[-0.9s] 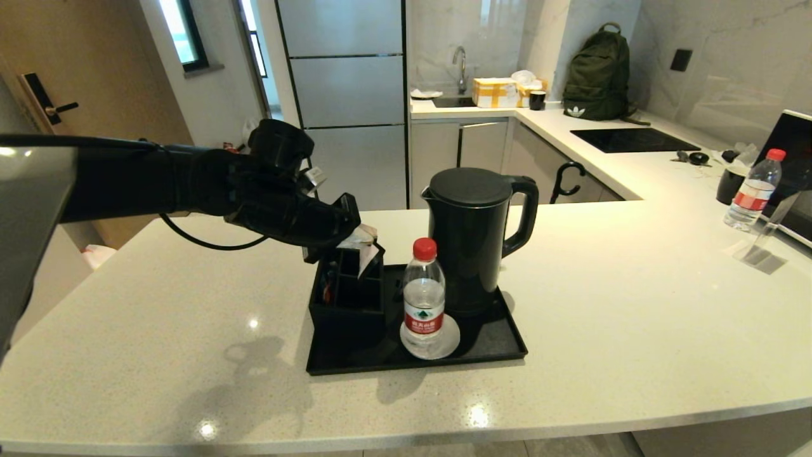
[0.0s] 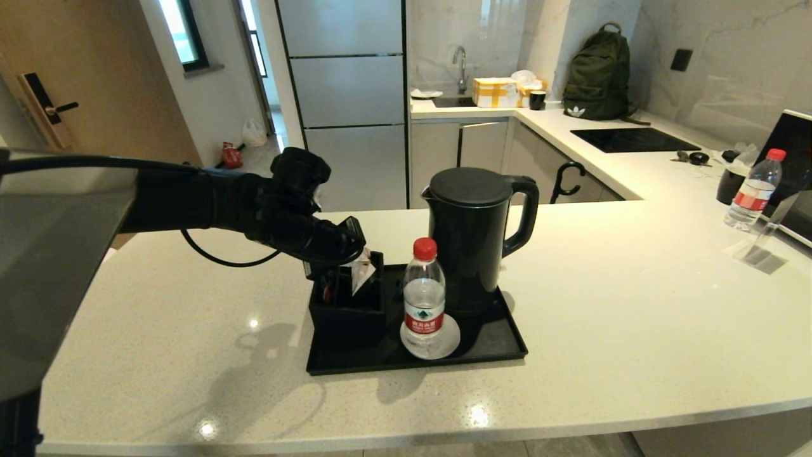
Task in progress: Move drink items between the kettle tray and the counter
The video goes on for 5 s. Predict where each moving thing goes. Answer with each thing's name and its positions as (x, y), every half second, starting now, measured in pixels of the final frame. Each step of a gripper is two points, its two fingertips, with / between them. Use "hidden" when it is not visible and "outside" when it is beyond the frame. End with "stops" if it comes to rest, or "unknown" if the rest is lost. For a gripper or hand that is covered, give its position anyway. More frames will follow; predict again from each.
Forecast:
robot's left gripper: (360, 264)/(362, 262) (359, 276)/(377, 264) (350, 275)/(385, 251) (295, 225)/(329, 200) (126, 183)/(129, 181) outside outside outside outside outside outside

